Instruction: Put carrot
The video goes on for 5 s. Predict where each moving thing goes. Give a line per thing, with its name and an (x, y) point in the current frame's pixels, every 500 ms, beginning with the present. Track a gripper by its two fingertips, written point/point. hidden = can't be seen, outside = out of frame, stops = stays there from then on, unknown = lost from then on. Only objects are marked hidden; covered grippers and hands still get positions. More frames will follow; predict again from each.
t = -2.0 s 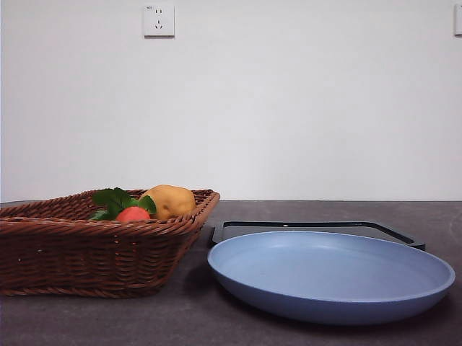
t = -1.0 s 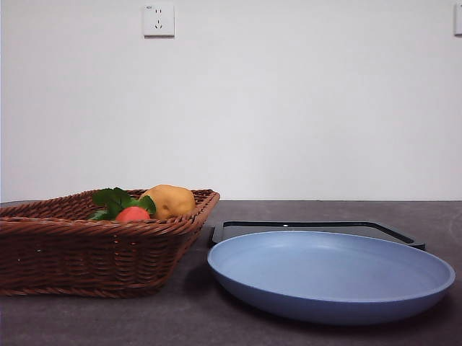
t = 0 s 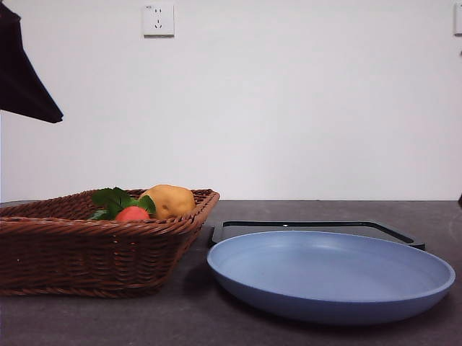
orange carrot with green leaves: (126, 218) (126, 218) (126, 218) (126, 218) (133, 219) (143, 188) (187, 149) (299, 190) (334, 218) (313, 199) (300, 206)
blue plate: (331, 275) (331, 275) (348, 266) (396, 231) (397, 226) (397, 226) (391, 227) (375, 229) (371, 247) (335, 216) (314, 219)
left gripper: (56, 121)/(62, 117) (55, 129)/(79, 105) (70, 135)/(110, 95) (97, 205)/(145, 185) (122, 231)/(146, 225) (128, 196)/(150, 192) (168, 144)/(202, 138) (275, 184)/(314, 169) (251, 90)/(291, 56) outside outside
right gripper: outside (409, 276)/(442, 283) (431, 267)/(442, 278) outside outside outside outside outside outside (388, 198)/(398, 200) (372, 213)/(385, 217)

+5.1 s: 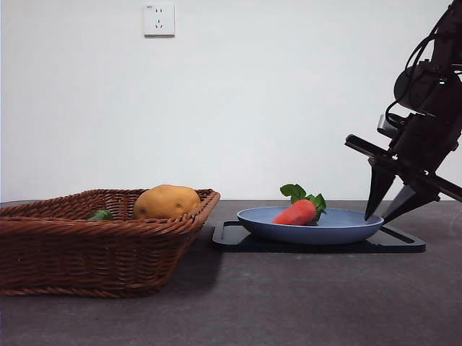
left gripper: outside outside (120, 65)/(123, 63) (54, 31)/(58, 27) outside outside outside outside outside outside outside
right gripper: (366, 219)/(380, 223) (389, 168)/(410, 177) (429, 105)/(433, 106) (428, 74)/(433, 78) (454, 86)/(458, 92) outside outside outside outside outside outside

